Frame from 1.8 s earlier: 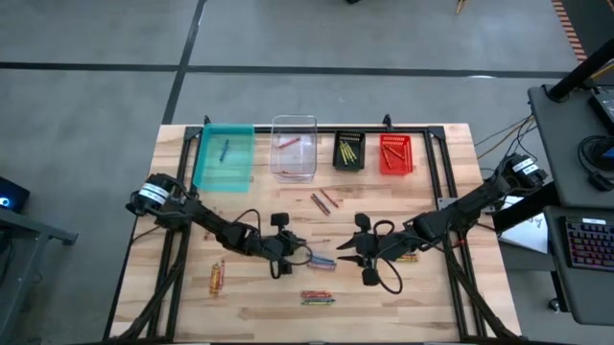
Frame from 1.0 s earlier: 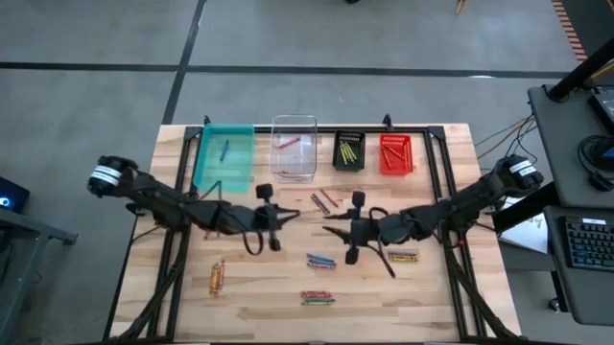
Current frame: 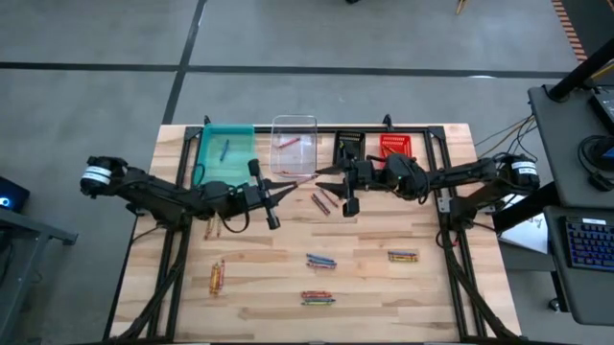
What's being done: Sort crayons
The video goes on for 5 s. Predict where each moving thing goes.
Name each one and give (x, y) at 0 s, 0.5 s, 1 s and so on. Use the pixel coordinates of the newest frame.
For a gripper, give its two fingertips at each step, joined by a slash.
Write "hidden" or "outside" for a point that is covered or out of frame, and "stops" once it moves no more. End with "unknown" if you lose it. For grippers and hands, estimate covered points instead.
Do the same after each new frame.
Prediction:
pink crayon: (306, 179) (321, 176) (320, 174) (311, 162) (297, 140) (290, 142) (290, 149) (290, 157) (291, 163) stops
robot's left gripper: (297, 184)/(297, 184) (311, 181)/(311, 181) (308, 175)/(310, 180) (298, 169)/(301, 179) (264, 152)/(269, 161) (239, 142)/(244, 150) (237, 143)/(242, 151) (234, 141)/(240, 149) (237, 144)/(242, 152) (252, 161)/(257, 168) (258, 180)/(263, 186)
robot's right gripper: (316, 182)/(316, 172) (316, 180)/(316, 171) (316, 175)/(316, 175) (307, 159)/(307, 158) (291, 136)/(291, 136) (288, 139)/(288, 139) (289, 148)/(289, 147) (290, 149)/(290, 146) (290, 149)/(290, 146) (296, 141)/(296, 138) (315, 159)/(314, 156)

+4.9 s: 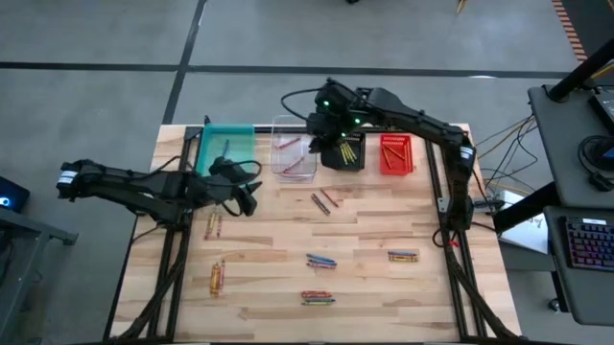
robot's left gripper: (256, 175)/(261, 182) (270, 190)/(274, 197) (283, 191)/(285, 199) (288, 189)/(289, 198) (294, 194)/(294, 204) (298, 193)/(298, 202) stops
robot's right gripper: (311, 153)/(311, 150) (334, 185)/(334, 181) (366, 217)/(366, 214) (395, 239)/(395, 236) (400, 244)/(400, 241) (400, 246)/(400, 243) (395, 251)/(396, 247) (394, 253)/(395, 247) (402, 253)/(403, 245) stops

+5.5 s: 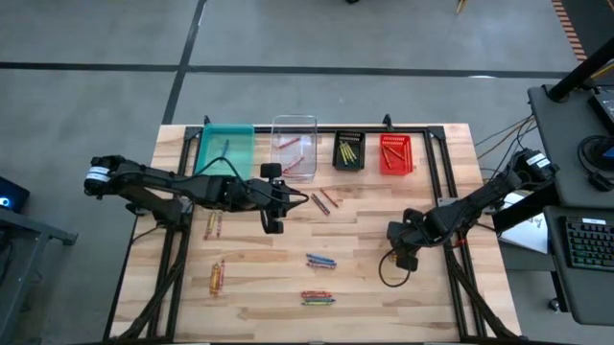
blue crayon: hidden hidden hidden hidden (371, 227) (338, 213) (329, 212) (328, 212) (328, 212) (313, 191) (298, 171)
robot's left gripper: (299, 192)/(299, 201) (299, 192)/(299, 201) (299, 192)/(299, 201) (300, 192)/(301, 201) (310, 205)/(309, 214) (315, 204)/(315, 214) (321, 207)/(320, 216) (332, 207)/(331, 217) (331, 211)/(331, 212) (324, 203)/(324, 203) (275, 146)/(275, 146)
robot's right gripper: (398, 249)/(399, 242) (400, 255)/(400, 248) (401, 254)/(401, 247) (399, 248)/(399, 247) (371, 229)/(371, 229) (333, 216)/(333, 216) (325, 212)/(325, 212) (325, 211)/(325, 211) (325, 211)/(325, 211) (326, 197)/(327, 190) (329, 186)/(331, 180)

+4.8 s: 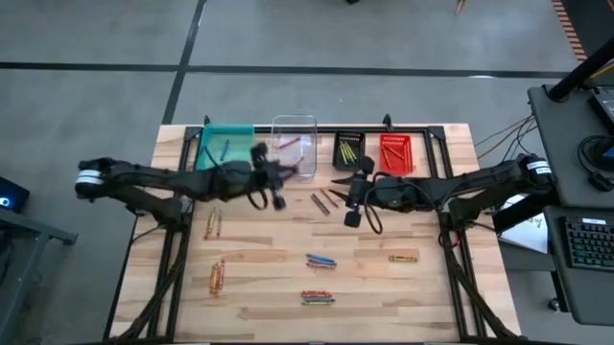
blue crayon: (298, 171) hidden hidden hidden hidden hidden hidden hidden (228, 149) stops
robot's left gripper: (298, 169)/(298, 169) (246, 135)/(246, 135) (232, 146)/(232, 146) (230, 148)/(231, 148) (228, 144)/(231, 146) (237, 137)/(240, 138) (251, 140)/(254, 143) (274, 165)/(276, 168) (277, 166)/(279, 169) stops
robot's right gripper: (329, 189)/(331, 182) (329, 185)/(331, 179) (330, 185)/(331, 179) (330, 184)/(331, 177) (330, 184)/(331, 177) (331, 179)/(333, 173) (334, 181)/(336, 176) (336, 201)/(337, 197) (353, 222)/(355, 218) (385, 236)/(385, 233) (404, 258)/(403, 254)

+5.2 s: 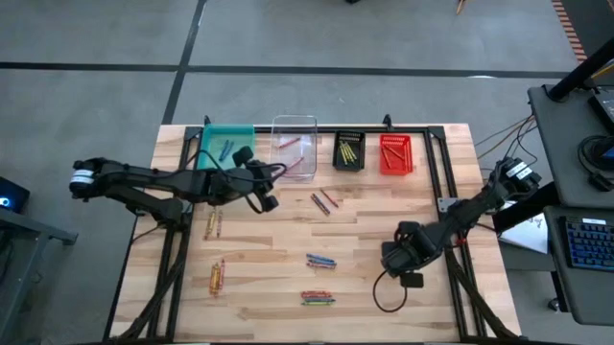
robot's right gripper: (405, 262)/(404, 258) (402, 260)/(403, 252) (403, 259)/(403, 250) (400, 258)/(401, 250) (399, 256)/(400, 250) (397, 249)/(397, 249) (381, 234)/(381, 234) (361, 205)/(361, 204) (350, 169)/(350, 169) (363, 143)/(363, 143) (388, 136)/(388, 136)

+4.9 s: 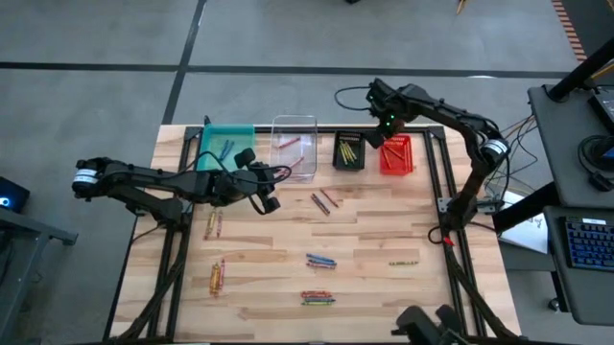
robot's left gripper: (280, 171)/(282, 174) (280, 171)/(282, 174) (280, 171)/(282, 174) (280, 171)/(282, 174) (280, 171)/(282, 174) (280, 171)/(282, 174) (280, 170)/(282, 174) (283, 151)/(285, 154) (280, 137)/(282, 140) (272, 166)/(274, 170) (240, 215)/(242, 218)
robot's right gripper: (386, 135)/(386, 135) (392, 144)/(392, 144) (393, 147)/(393, 147) (392, 154)/(392, 154) (391, 153)/(391, 153) (387, 153)/(389, 153) (383, 146)/(388, 144) (367, 125)/(371, 122) (354, 144)/(354, 140) (344, 164)/(344, 161) (339, 176)/(339, 173)

